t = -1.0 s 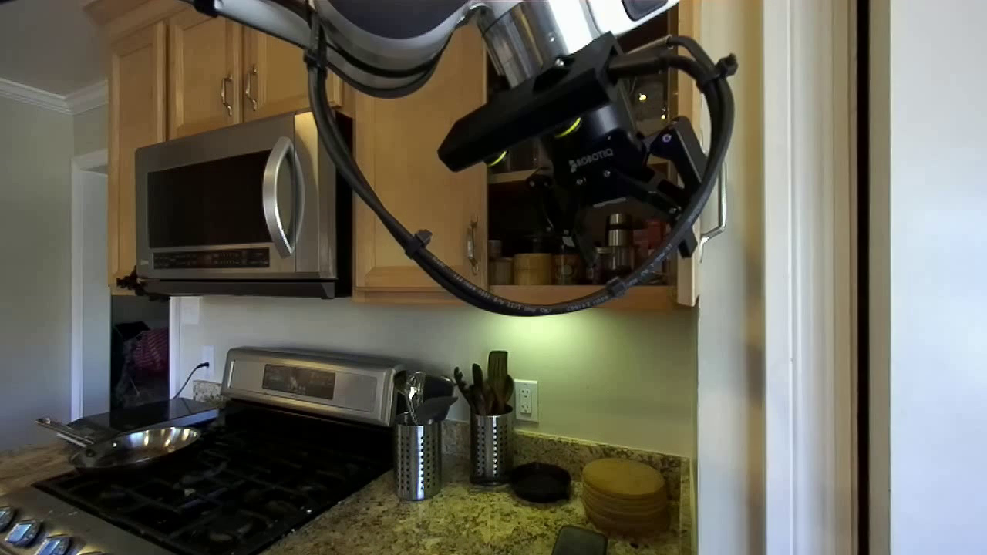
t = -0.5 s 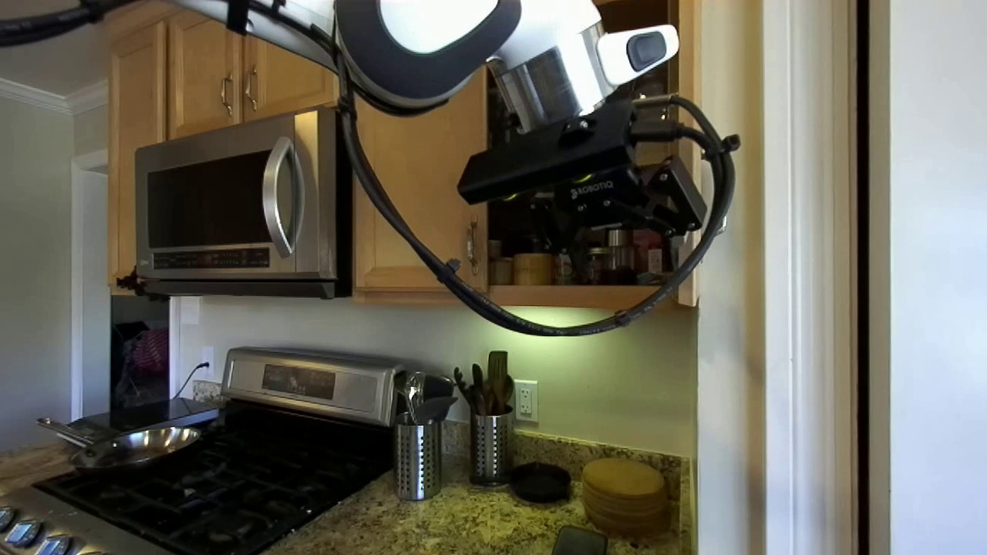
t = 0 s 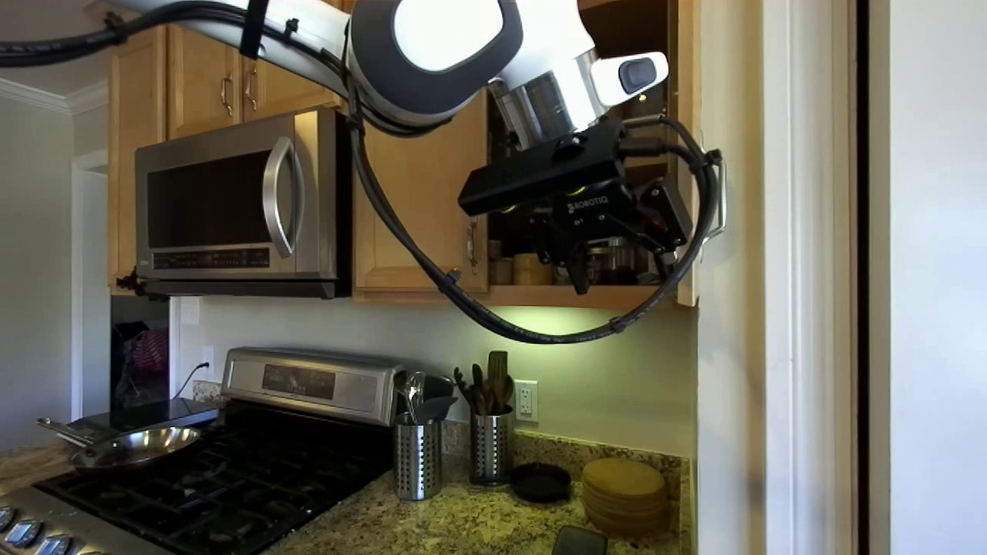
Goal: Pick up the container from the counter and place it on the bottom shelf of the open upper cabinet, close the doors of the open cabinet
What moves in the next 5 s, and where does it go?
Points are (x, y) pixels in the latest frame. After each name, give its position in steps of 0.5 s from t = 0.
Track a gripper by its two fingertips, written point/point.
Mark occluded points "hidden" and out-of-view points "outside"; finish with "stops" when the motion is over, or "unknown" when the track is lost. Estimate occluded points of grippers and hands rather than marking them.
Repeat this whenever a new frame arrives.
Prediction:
wooden cabinet door with metal handle: (688, 151) (688, 151) (688, 151) (688, 151) (688, 151) (687, 151) (671, 151) (604, 148) (592, 147) (581, 147) (577, 146)
gripper: (672, 282)/(591, 291) (645, 263)/(569, 274) (649, 262)/(571, 279) (701, 265)/(609, 286) (727, 281)/(633, 292) (713, 292)/(627, 296) (690, 287)/(607, 294) (542, 279)/(480, 288) (436, 270)/(386, 277) (440, 295)/(391, 301) (469, 288)/(447, 291)

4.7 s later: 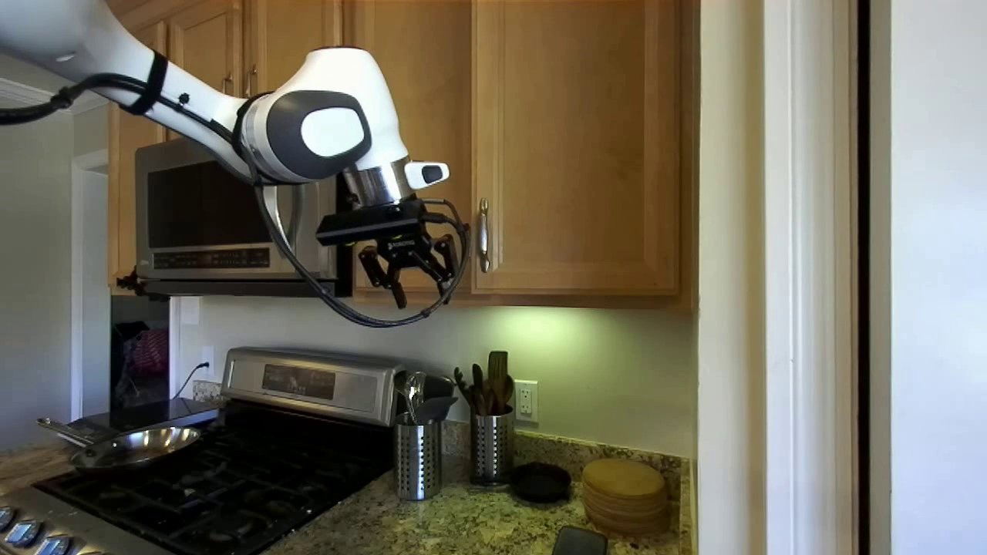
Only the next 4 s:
gripper: (447, 301)/(406, 306) (484, 281)/(470, 283) (525, 290)/(522, 290) (531, 281)/(528, 281) (511, 263)/(508, 263) (507, 256)/(504, 256) (511, 265)/(508, 265) (494, 282)/(487, 282) (457, 321)/(429, 318)

